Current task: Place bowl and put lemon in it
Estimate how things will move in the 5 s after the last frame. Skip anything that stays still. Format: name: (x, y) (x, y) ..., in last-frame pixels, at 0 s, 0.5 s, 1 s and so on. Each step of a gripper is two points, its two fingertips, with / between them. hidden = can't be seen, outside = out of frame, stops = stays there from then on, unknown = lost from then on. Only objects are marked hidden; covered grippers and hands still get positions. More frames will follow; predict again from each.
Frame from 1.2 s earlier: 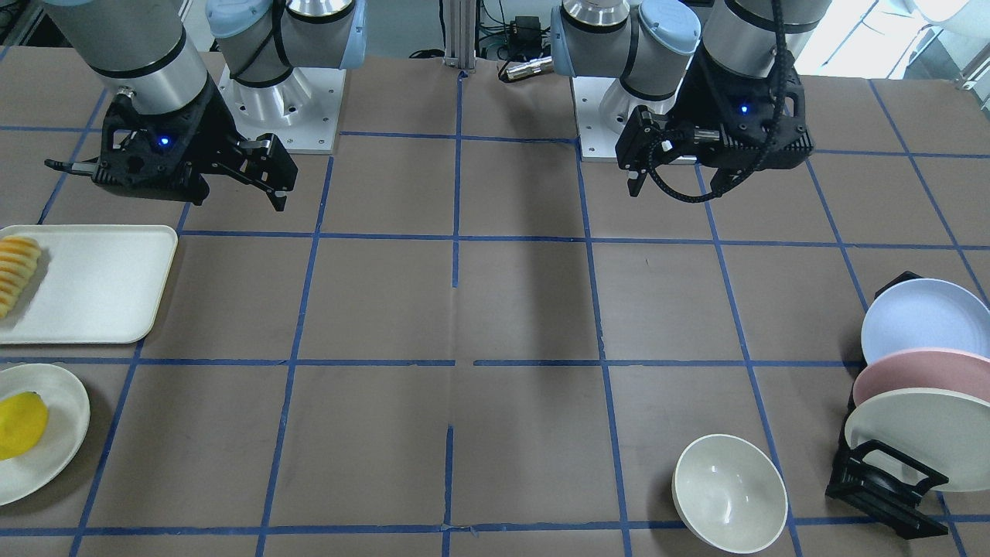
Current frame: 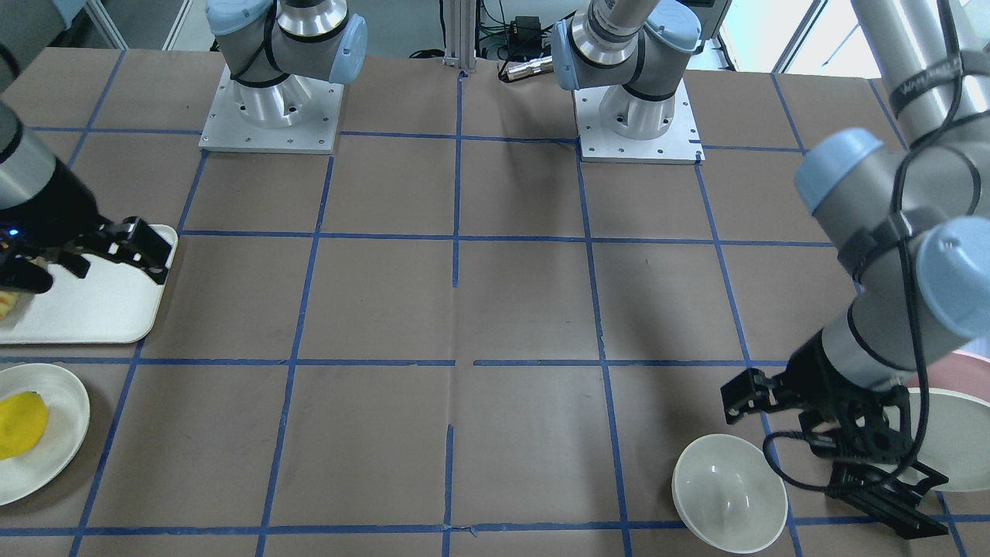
white bowl: (729, 494) (729, 494) (729, 494) (726, 491) (697, 475) (627, 437) (549, 391) (472, 345) (457, 344) (458, 352) (458, 353)
yellow lemon: (17, 425) (17, 425) (17, 425) (17, 425) (17, 425) (20, 419) (30, 396) (40, 373) (112, 358) (198, 351) (303, 338)
robot's left gripper: (798, 415)/(730, 409) (816, 476)/(754, 471) (798, 481)/(743, 479) (773, 485)/(743, 486) (754, 487)/(754, 487) (653, 423)/(653, 423) (541, 356)/(541, 356) (501, 342)/(501, 342) (499, 353)/(499, 353) (535, 359)/(493, 357) (609, 312)/(544, 309)
robot's right gripper: (170, 273)/(97, 267) (79, 355)/(9, 349) (55, 401)/outside (49, 414)/outside (49, 424)/outside (49, 430)/outside (33, 411)/outside (63, 378)/(18, 370) (154, 357)/(107, 348) (234, 349)/(187, 340) (337, 334)/(291, 326)

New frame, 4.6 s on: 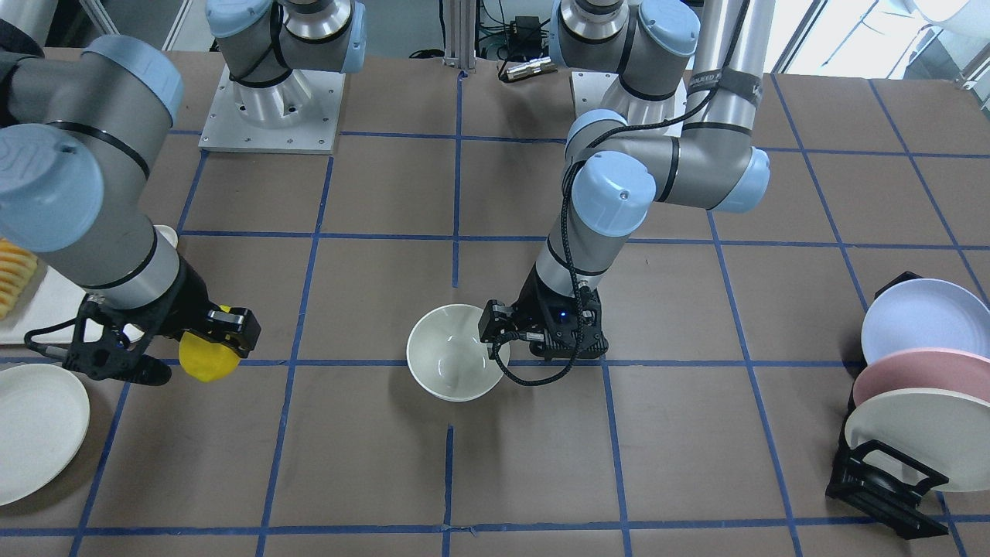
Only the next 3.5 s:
yellow lemon: (210, 350) (318, 336) (412, 342) (439, 352) (455, 358) stops
robot's left gripper: (542, 356)/(495, 354) (625, 303)/(558, 300) (715, 244)/(642, 244) (719, 236)/(647, 236) stops
robot's right gripper: (246, 347)/(199, 339) (351, 332)/(306, 324) (436, 338)/(393, 332) (470, 347)/(429, 342) (476, 355)/(437, 349) (476, 357)/(428, 351) (432, 341)/(368, 332) (308, 269)/(239, 252)

